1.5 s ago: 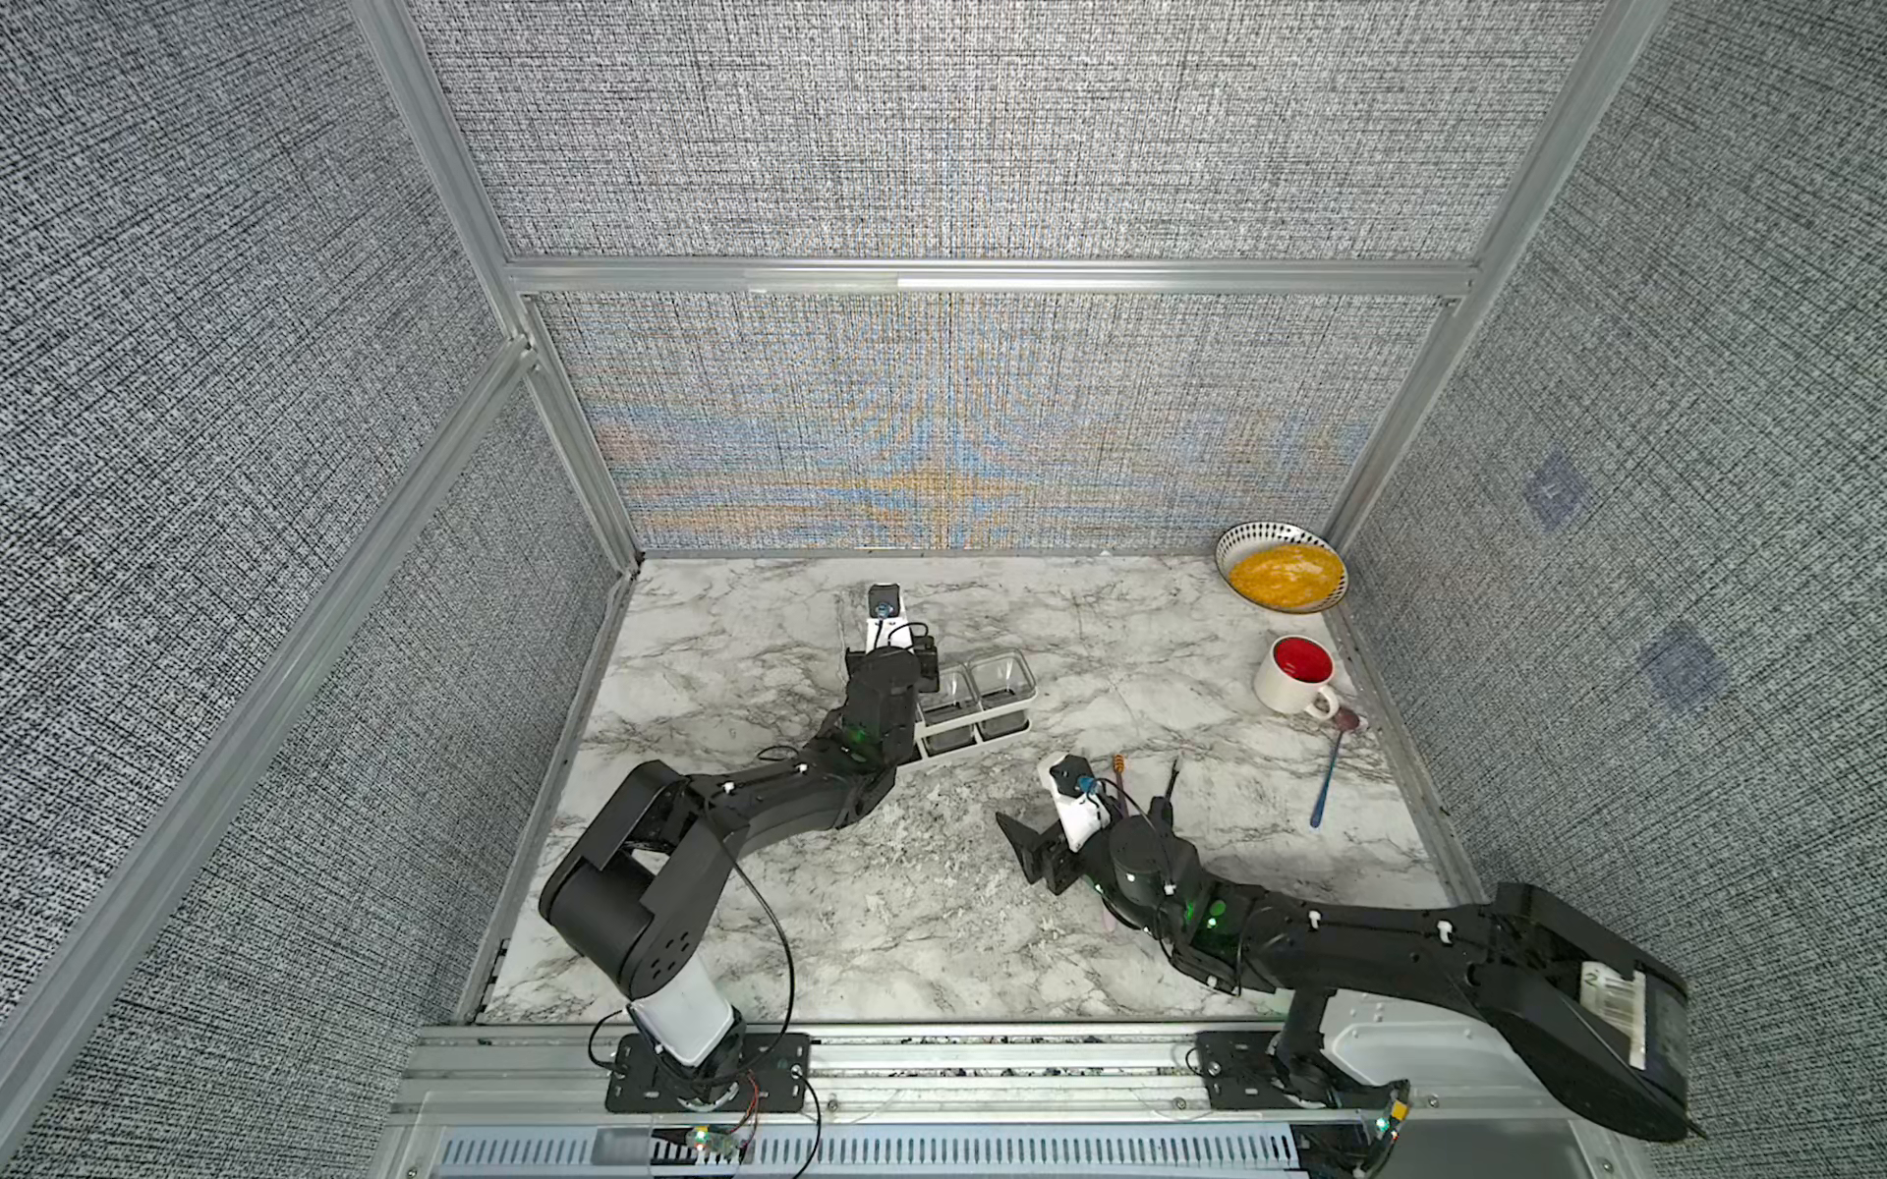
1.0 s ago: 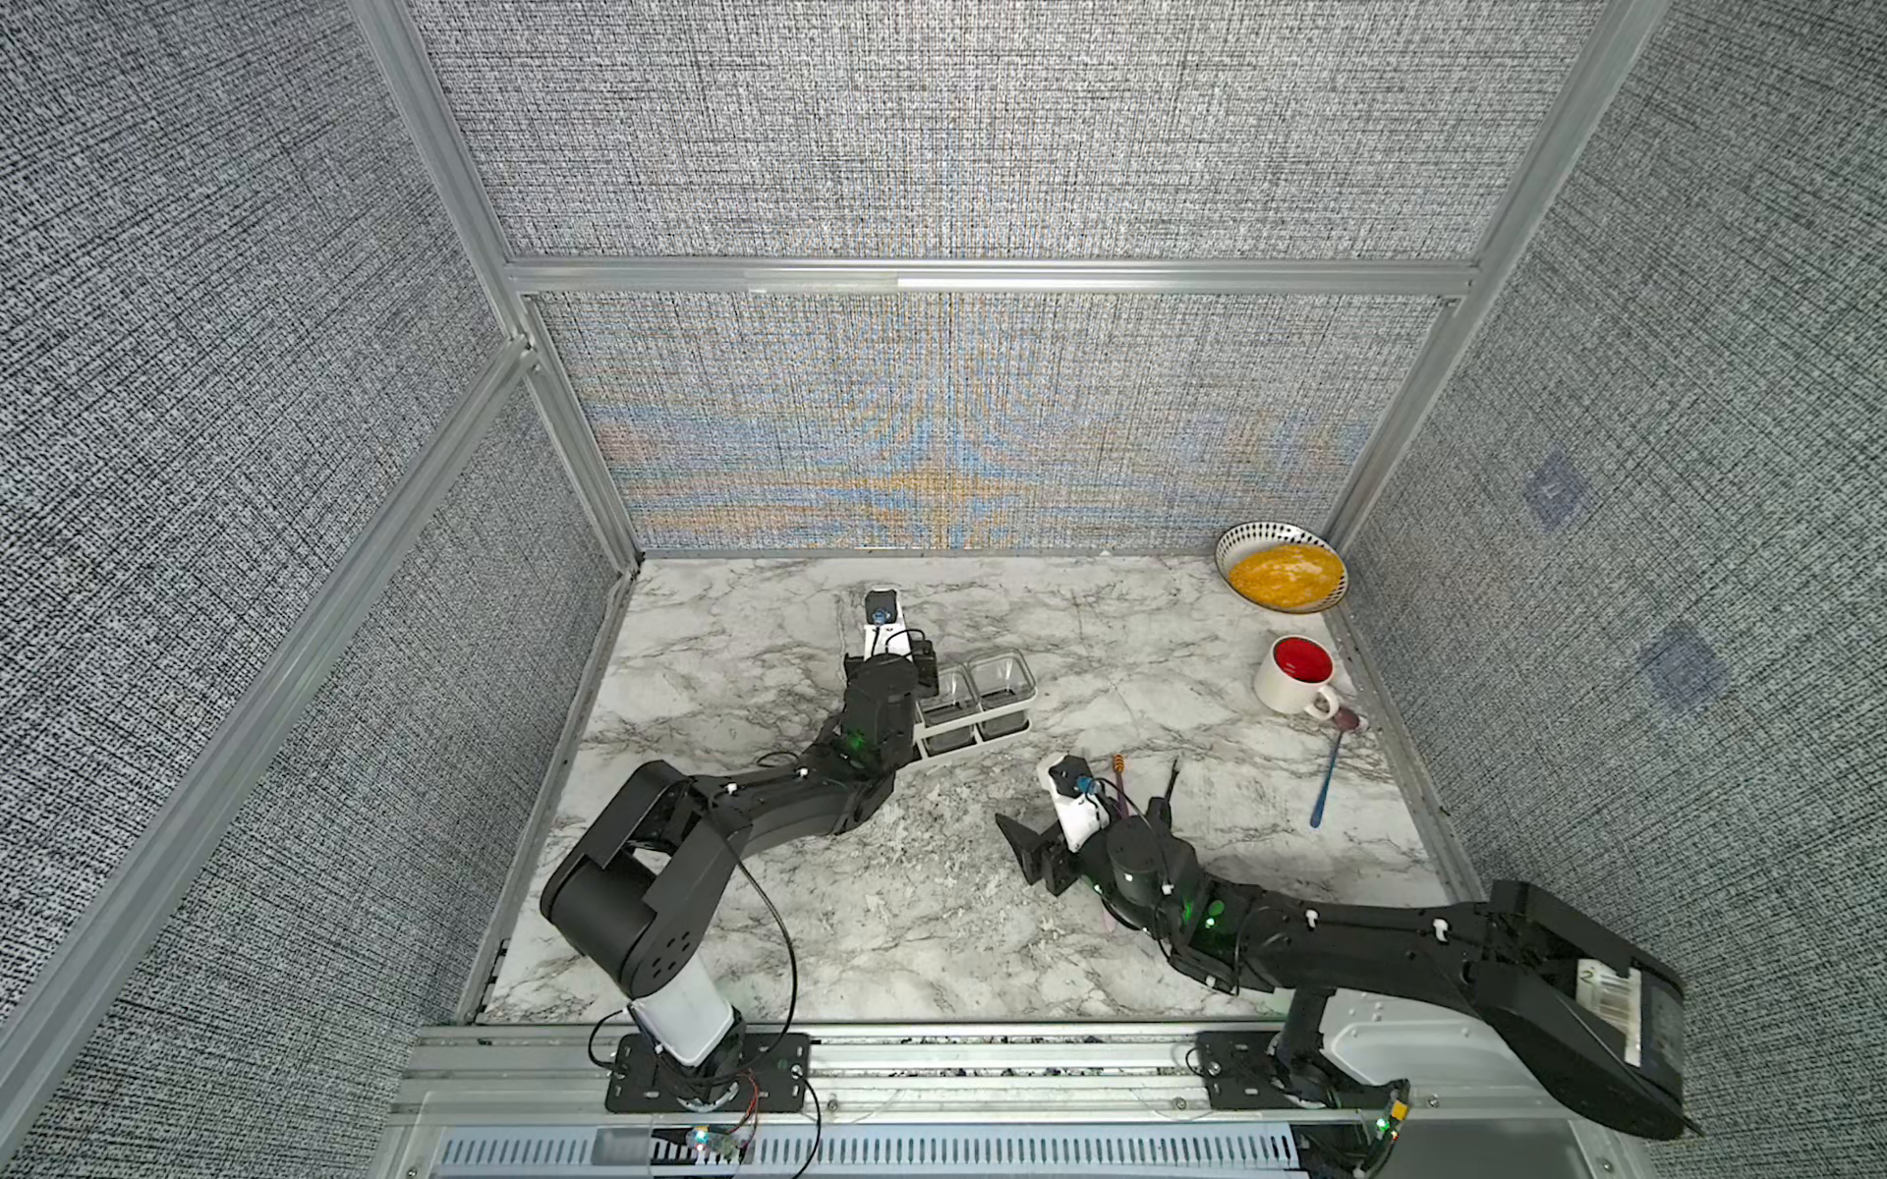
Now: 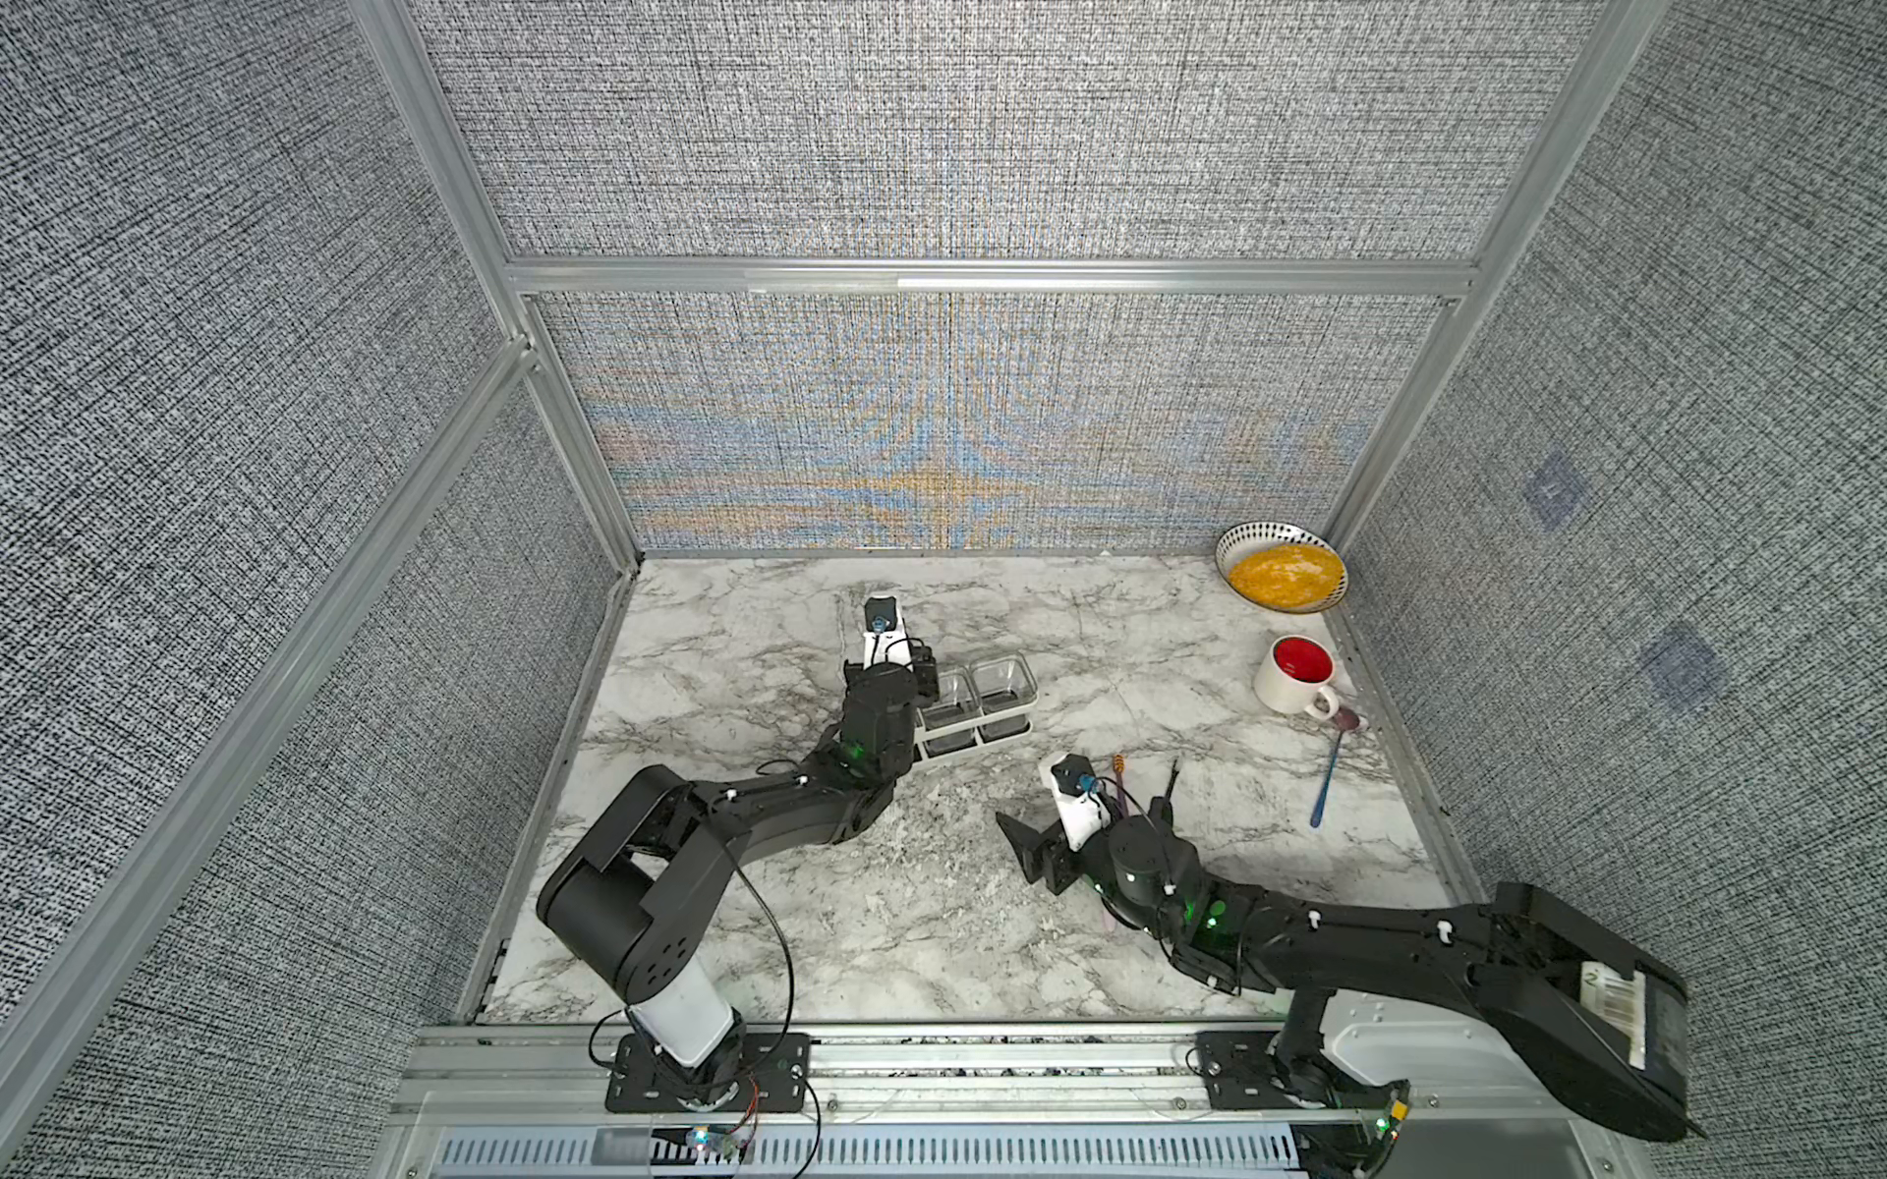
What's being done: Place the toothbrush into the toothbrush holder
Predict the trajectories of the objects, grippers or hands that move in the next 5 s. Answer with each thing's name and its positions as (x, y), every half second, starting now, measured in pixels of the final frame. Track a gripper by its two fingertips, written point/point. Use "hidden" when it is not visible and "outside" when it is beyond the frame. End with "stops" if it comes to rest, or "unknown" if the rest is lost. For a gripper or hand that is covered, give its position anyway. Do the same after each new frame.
robot's left gripper: (895, 623)/(900, 623) (886, 628)/(902, 628) (883, 625)/(906, 626) (870, 611)/(896, 611) (826, 586)/(854, 581) (794, 643)/(820, 637) (799, 682)/(824, 676) stops
robot's right gripper: (998, 816)/(1044, 781) (998, 816)/(1044, 782) (997, 816)/(1043, 782) (1002, 808)/(1049, 774) (1072, 742)/(1129, 726) (1075, 793)/(1127, 783) (1059, 801)/(1090, 795) (1053, 789)/(1058, 788) (1074, 783)/(1104, 776) (1085, 819)/(1121, 810) (1086, 816)/(1101, 812)

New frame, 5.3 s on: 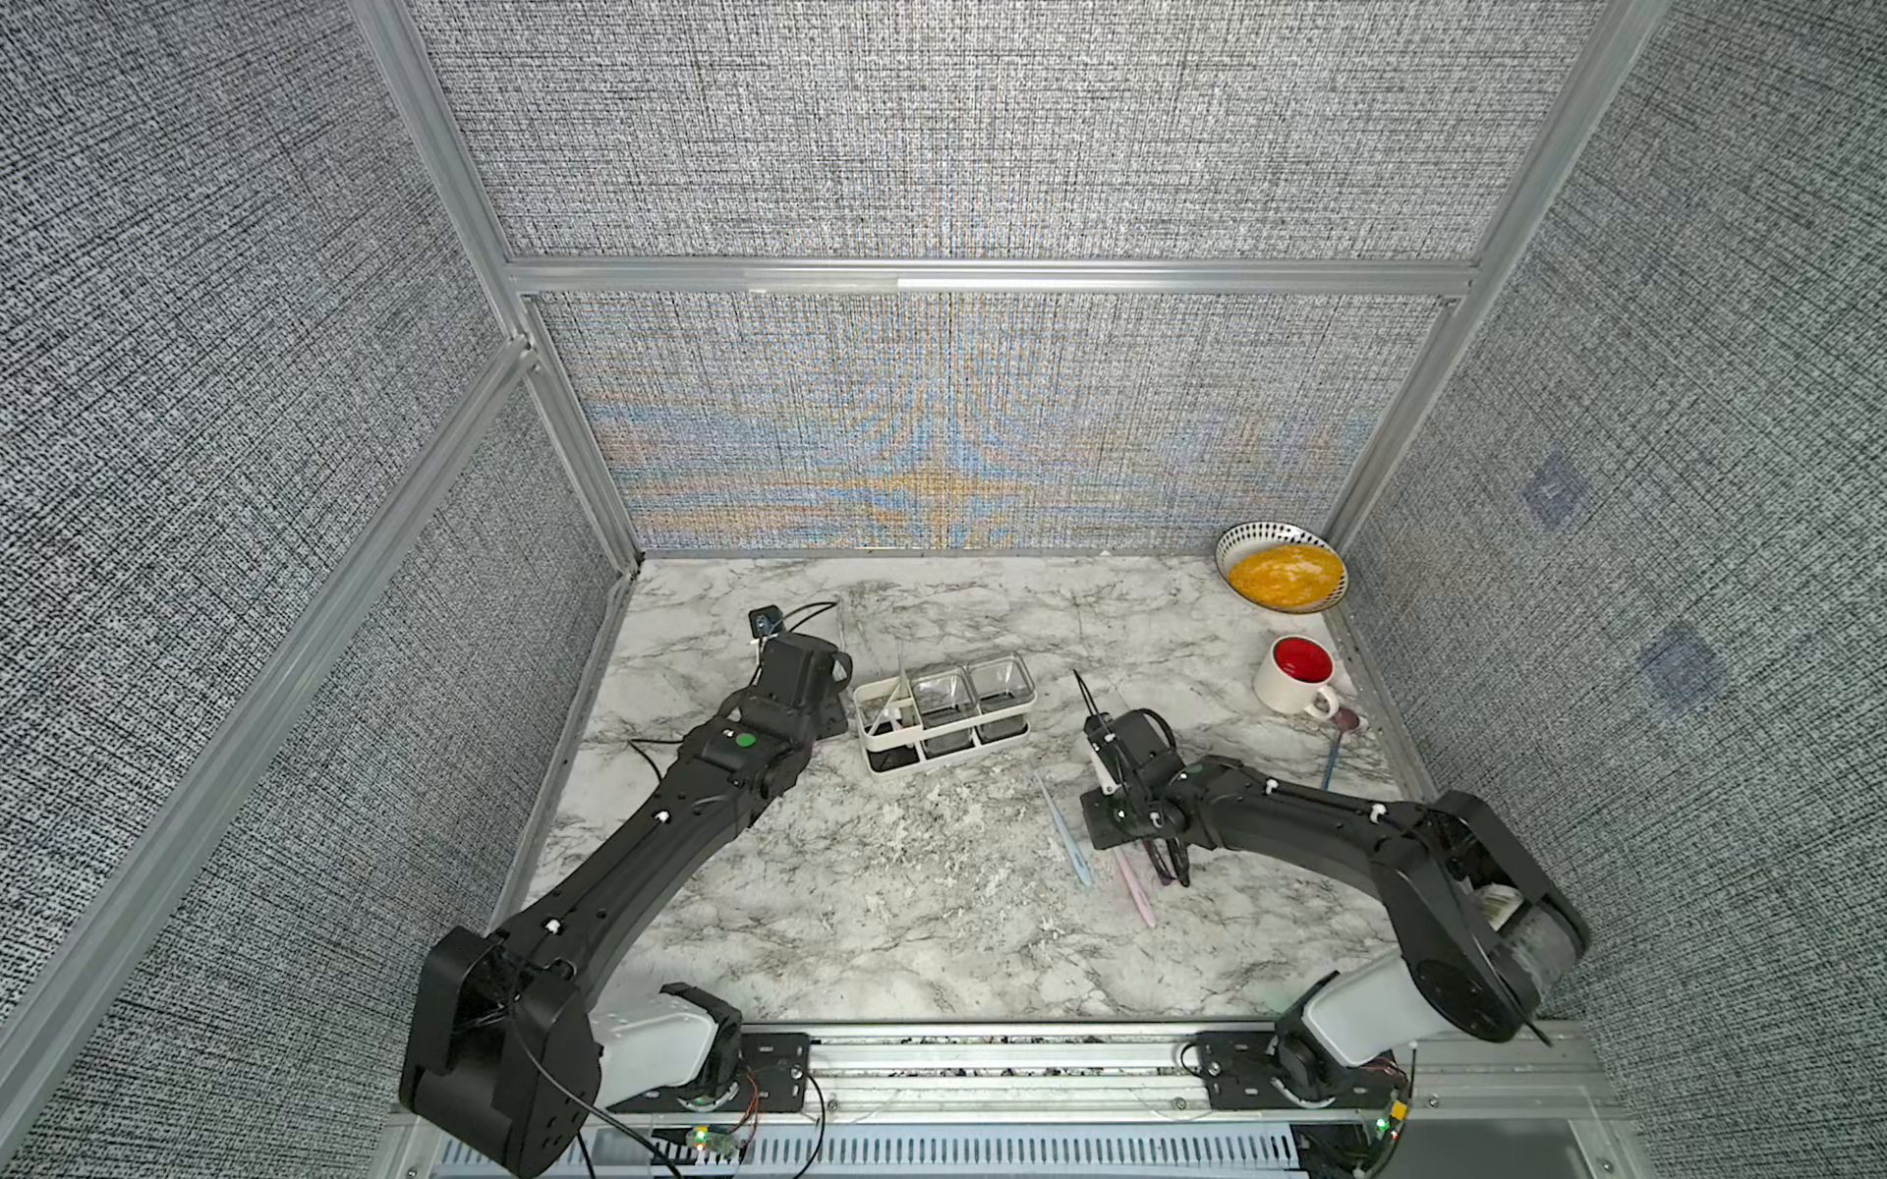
pink toothbrush: (1129, 870) (1114, 831) (1035, 727) (935, 638) (906, 641) (899, 666) (892, 691) stops
robot's right gripper: (1099, 815)/(1101, 814) (1084, 762)/(1088, 761) (1012, 668)/(1015, 666) (929, 593)/(931, 591) (903, 599)/(906, 597) (897, 625)/(899, 623) (890, 647)/(893, 645) (898, 659)/(901, 657) (888, 669)/(912, 653) (914, 662)/(947, 641) (1009, 714)/(1054, 692)

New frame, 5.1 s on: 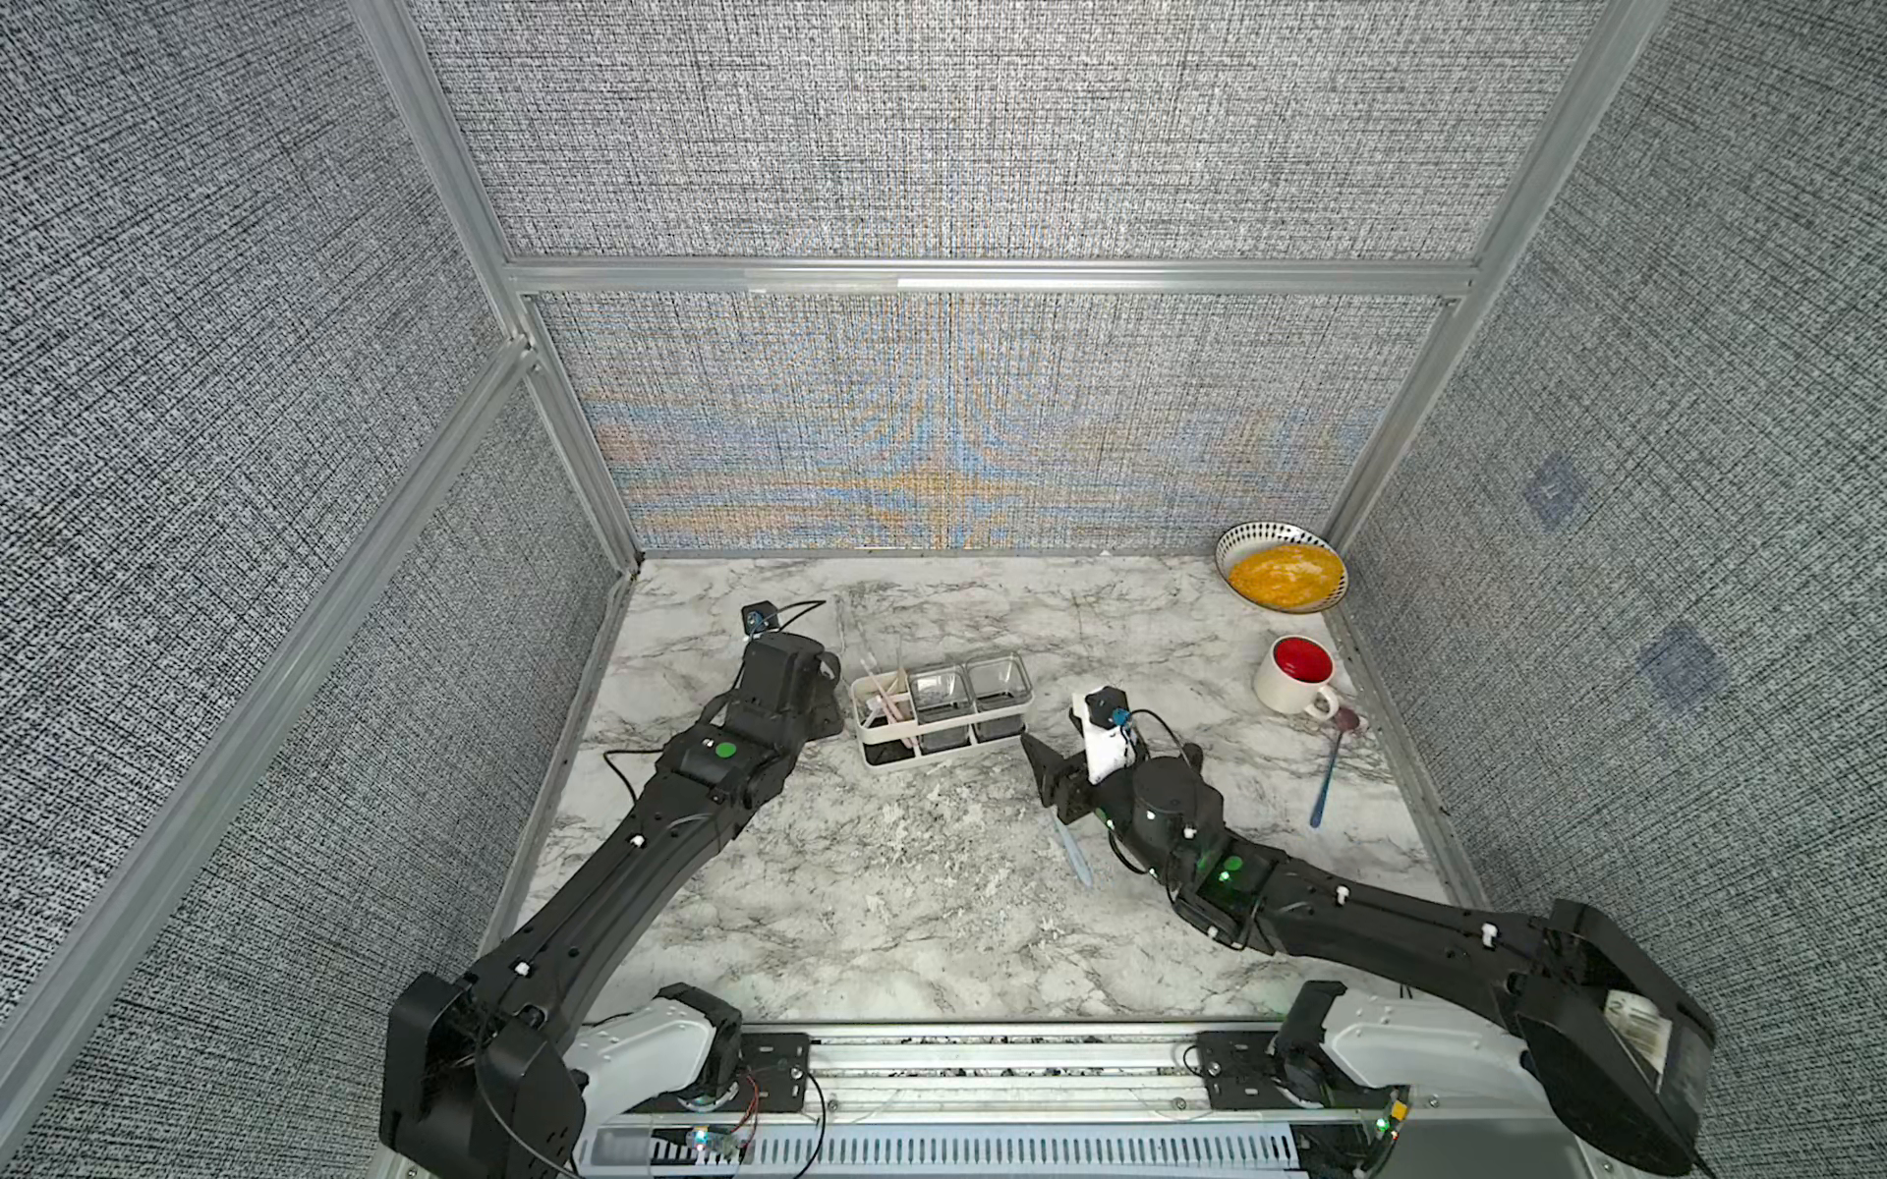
light blue toothbrush: (1064, 834) (1064, 834) (1069, 834) (1069, 832) (1070, 831) (1073, 831) (1072, 831) (1071, 835) (1081, 843) (1060, 798) (972, 699)
robot's right gripper: (1022, 737)/(1066, 715) (1024, 790)/(1064, 772) (1034, 808)/(1062, 796) (1056, 810)/(1083, 800) (1043, 810)/(1073, 801) (1045, 808)/(1071, 800) (1043, 799)/(1058, 794) (1042, 796)/(1049, 794) (1054, 813)/(1057, 812) (1038, 750)/(1040, 749) (945, 660)/(948, 658)

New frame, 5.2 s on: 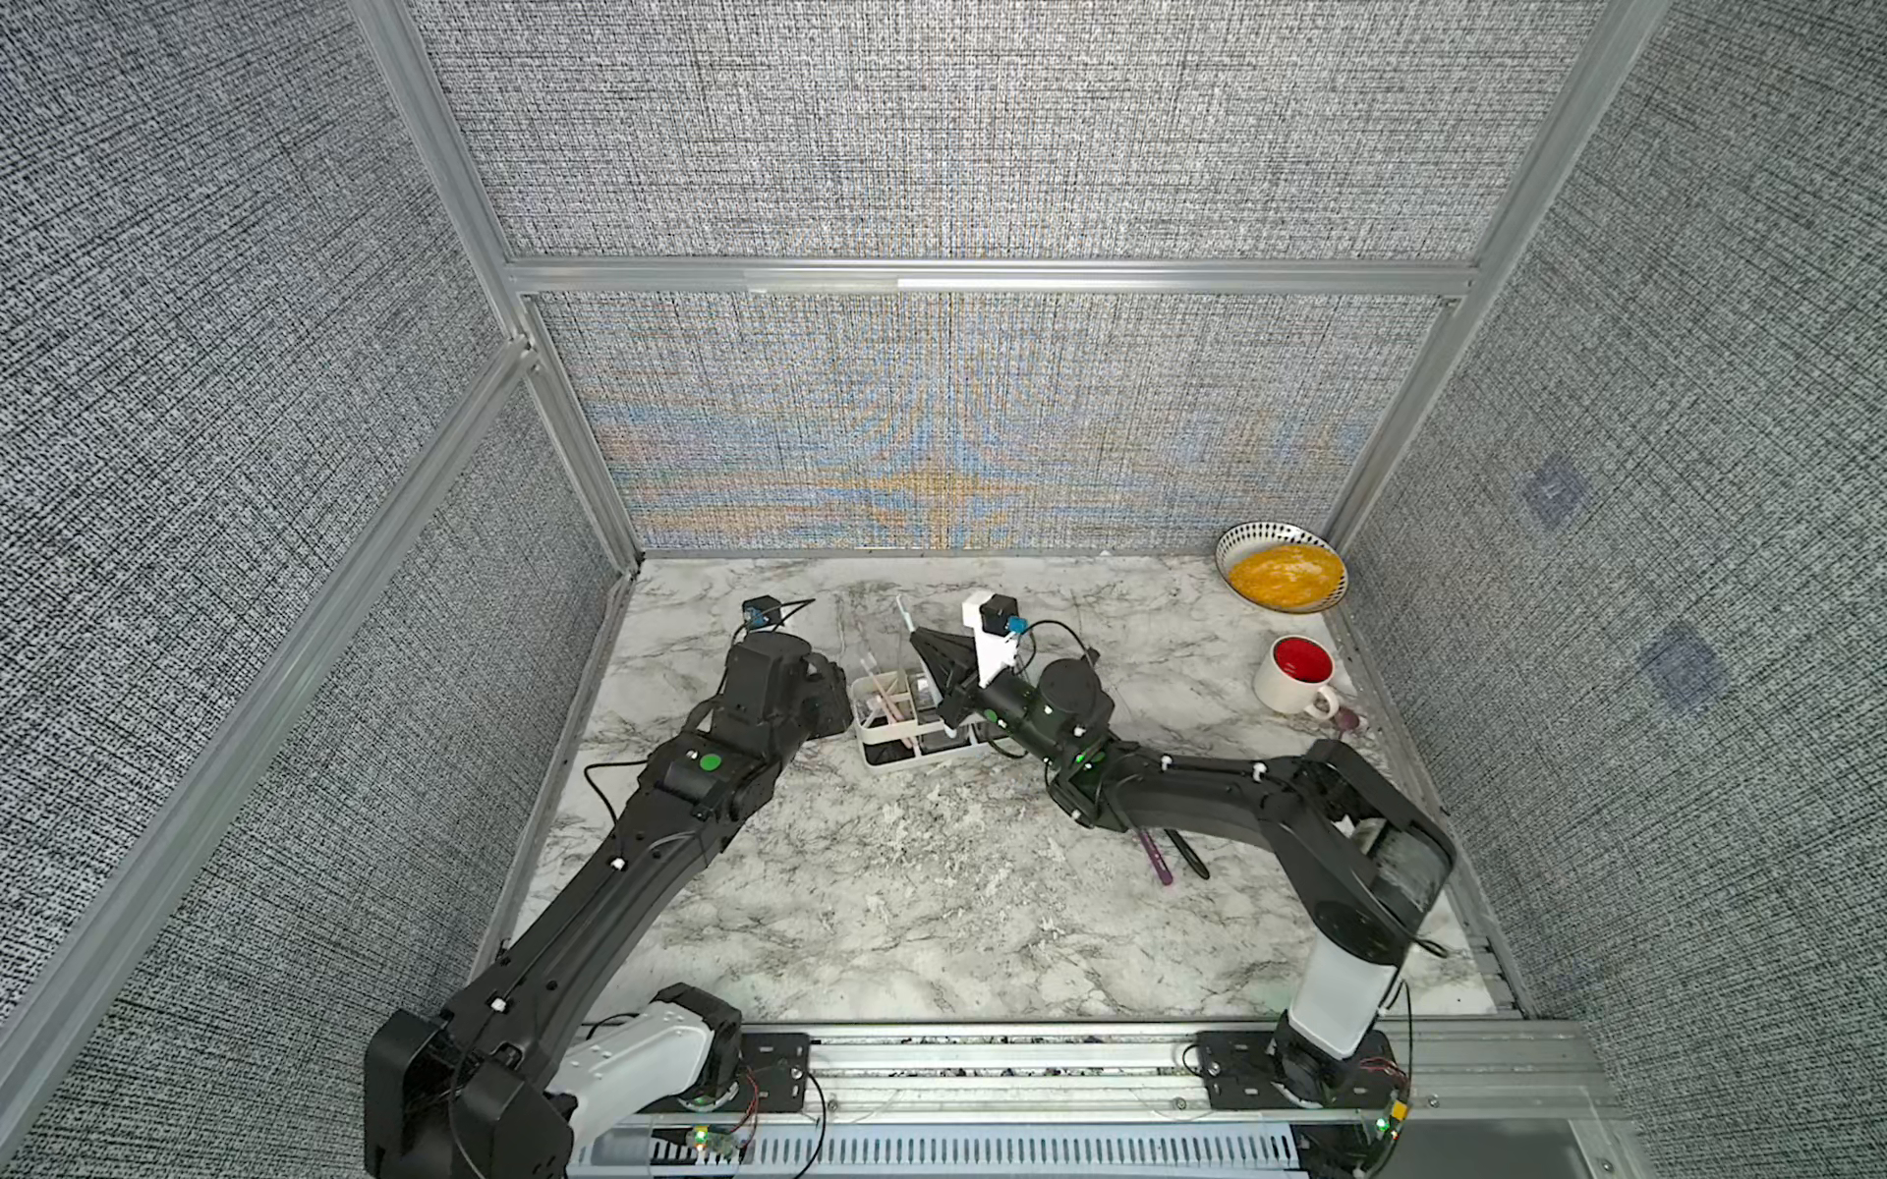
light blue toothbrush: (926, 654) (897, 650) (900, 670) (911, 725) (921, 750) (925, 756) (926, 758) (926, 758) (923, 753) (917, 741) (916, 735)
robot's left gripper: (796, 684)/(840, 674) (784, 688)/(829, 678) (781, 689)/(827, 679) (785, 686)/(830, 677) (784, 687)/(829, 677) (784, 689)/(829, 680) (789, 689)/(834, 679) (787, 691)/(836, 679) (756, 663)/(811, 639) (820, 673)/(862, 651) (837, 693)/(875, 672)
robot's right gripper: (913, 635)/(916, 633) (878, 606)/(880, 604) (887, 621)/(890, 620) (888, 641)/(895, 637) (893, 646)/(910, 637) (944, 695)/(973, 673) (950, 814)/(969, 797) (948, 824)/(962, 812) (950, 807)/(954, 804) (941, 793)/(945, 790) (933, 777)/(936, 775)

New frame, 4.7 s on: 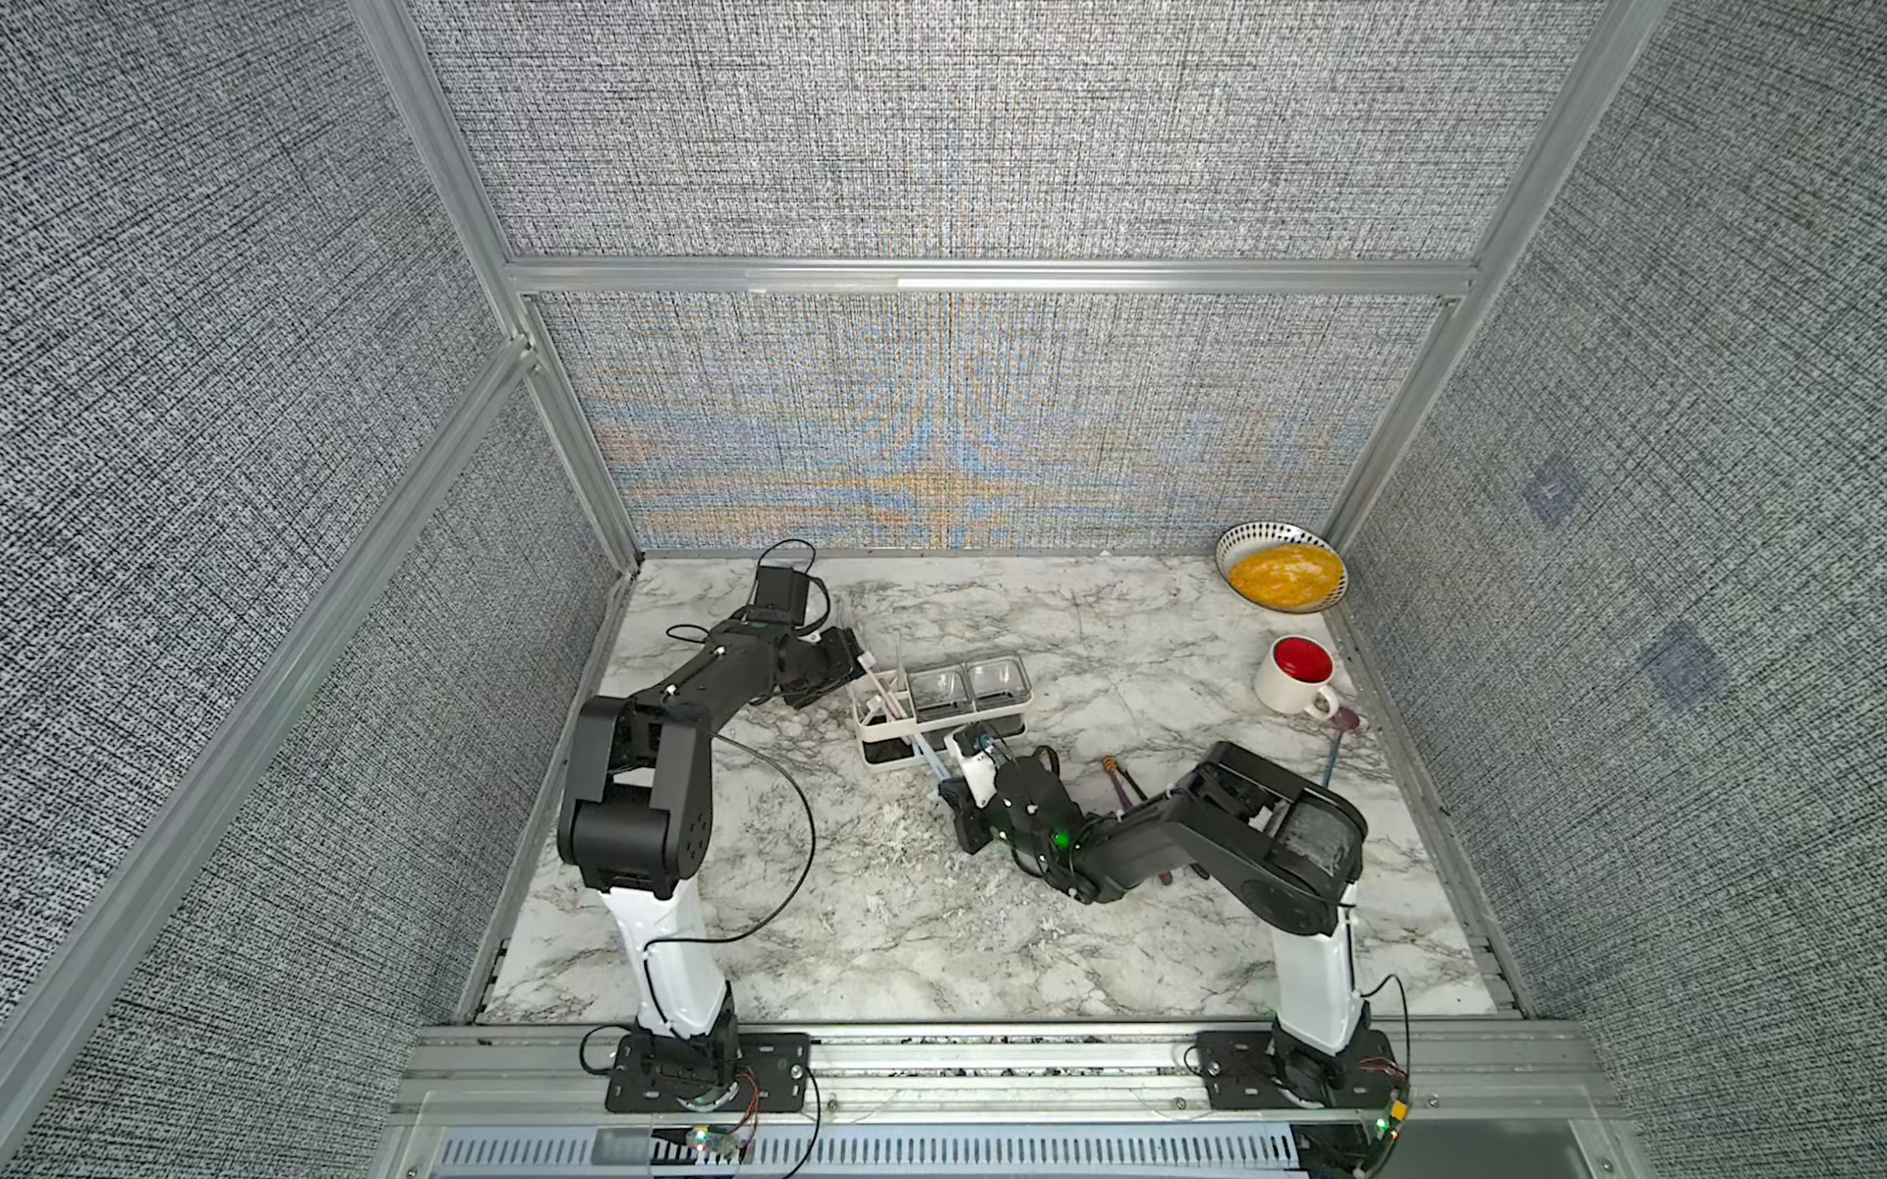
light blue toothbrush: (914, 737) (917, 734) (919, 738) (924, 731) (927, 718) (924, 707) (920, 696) stops
robot's right gripper: (940, 788)/(944, 785) (923, 768)/(927, 765) (949, 793)/(967, 779) (937, 778)/(950, 767) (930, 765)/(938, 759) (925, 753)/(933, 747) (912, 742)/(920, 737) (917, 748)/(937, 736) (922, 748)/(948, 731) (938, 774)/(970, 753) (1020, 762)/(1064, 744)

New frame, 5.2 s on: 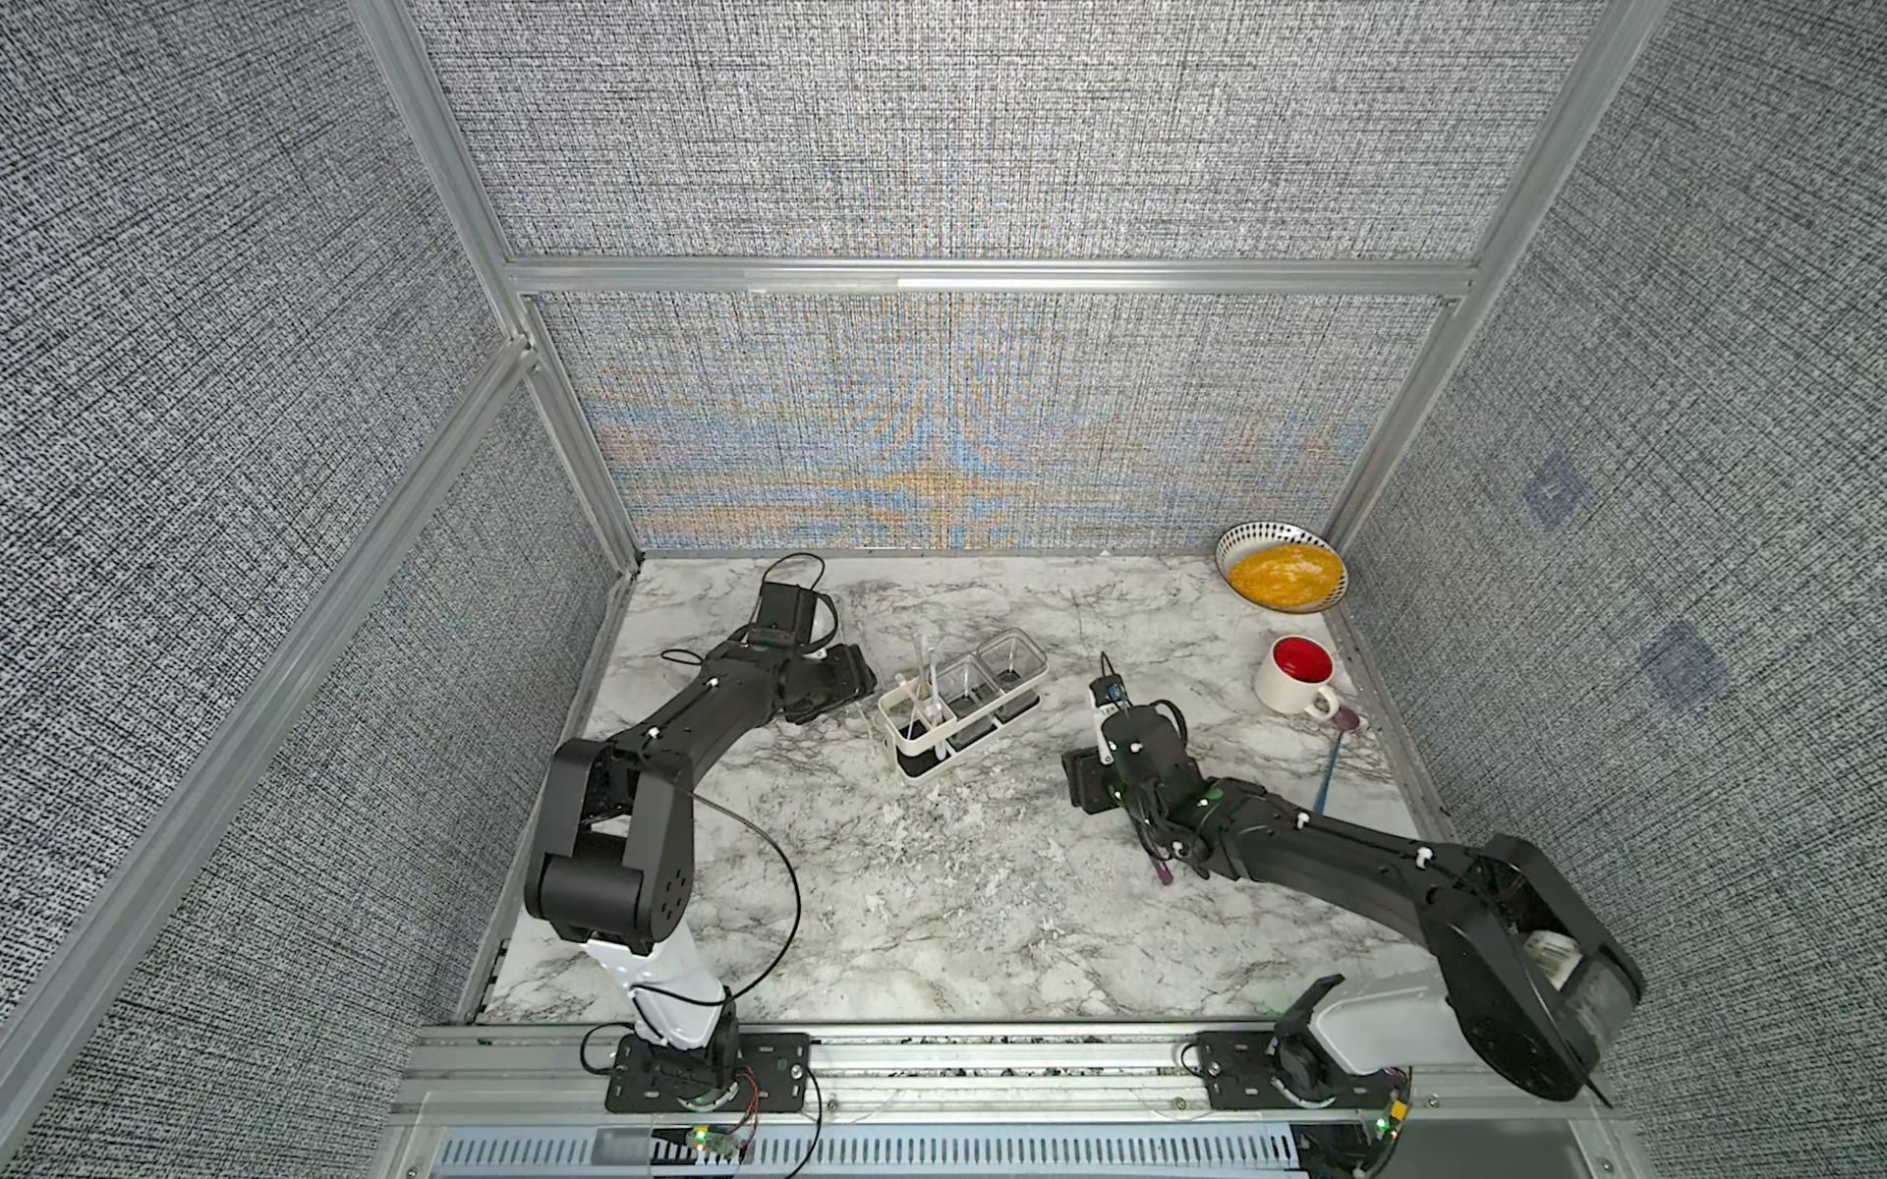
purple toothbrush: (1138, 822) (1138, 822) (1132, 822) (1132, 822) (1118, 823) (1094, 825) (1085, 825) (1053, 778) (1000, 699) (957, 646) (935, 635)
robot's left gripper: (833, 698)/(874, 680) (827, 695)/(869, 678) (826, 692)/(868, 675) (824, 692)/(866, 674) (823, 691)/(866, 674) (823, 693)/(865, 675) (823, 693)/(865, 675) (817, 695)/(860, 678) (799, 686)/(844, 668) stops
robot's right gripper: (1062, 759)/(1109, 747) (1099, 787)/(1130, 782) (1085, 800)/(1104, 797) (1067, 784)/(1100, 779) (1087, 797)/(1113, 794) (1067, 792)/(1078, 790) (1071, 794)/(1074, 794) (1044, 742)/(1048, 742) (990, 651)/(994, 649) (940, 588)/(944, 586) (924, 586)/(928, 584)

